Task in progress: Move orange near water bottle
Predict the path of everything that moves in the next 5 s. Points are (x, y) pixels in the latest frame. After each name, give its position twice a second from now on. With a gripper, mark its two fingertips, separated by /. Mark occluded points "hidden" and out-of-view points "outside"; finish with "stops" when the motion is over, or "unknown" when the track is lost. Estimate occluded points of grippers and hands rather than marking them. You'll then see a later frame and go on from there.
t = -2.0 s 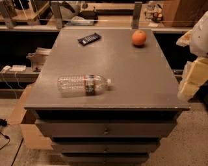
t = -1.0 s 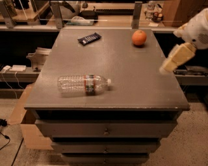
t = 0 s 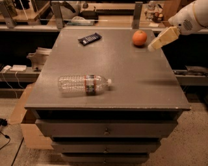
orange: (140, 38) (139, 38) (139, 38) (139, 38) (139, 38) (138, 38) (135, 37) (132, 33) (128, 36) (124, 38) (115, 46)
robot gripper: (150, 49)/(151, 45) (142, 47)/(146, 39) (136, 45)/(141, 36) (130, 43)/(137, 34) (124, 41)/(134, 32) (124, 42)/(132, 33) (127, 39)/(131, 35) (125, 37)/(128, 31) (122, 40)/(123, 33) (119, 44)/(119, 34) (113, 54)/(109, 41)

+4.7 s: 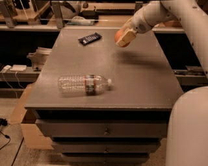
orange: (123, 39) (111, 50) (105, 54) (101, 55) (94, 57) (87, 60) (81, 62) (80, 61) (79, 63) (79, 65) (79, 65)
robot gripper: (118, 45)/(118, 34) (110, 58)/(104, 44) (107, 63)/(98, 48) (104, 64)/(93, 48) (99, 65)/(84, 52) (93, 67)/(77, 55) (88, 68)/(71, 58) (88, 68)/(69, 58) (88, 70)/(68, 61) (88, 72)/(68, 64) (88, 72)/(68, 64)

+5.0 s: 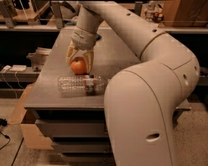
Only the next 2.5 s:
robot gripper: (88, 72)/(68, 64) (88, 73)/(68, 64) (88, 73)/(67, 63) (89, 73)/(65, 62) (98, 70)/(56, 54) (99, 70)/(56, 54)

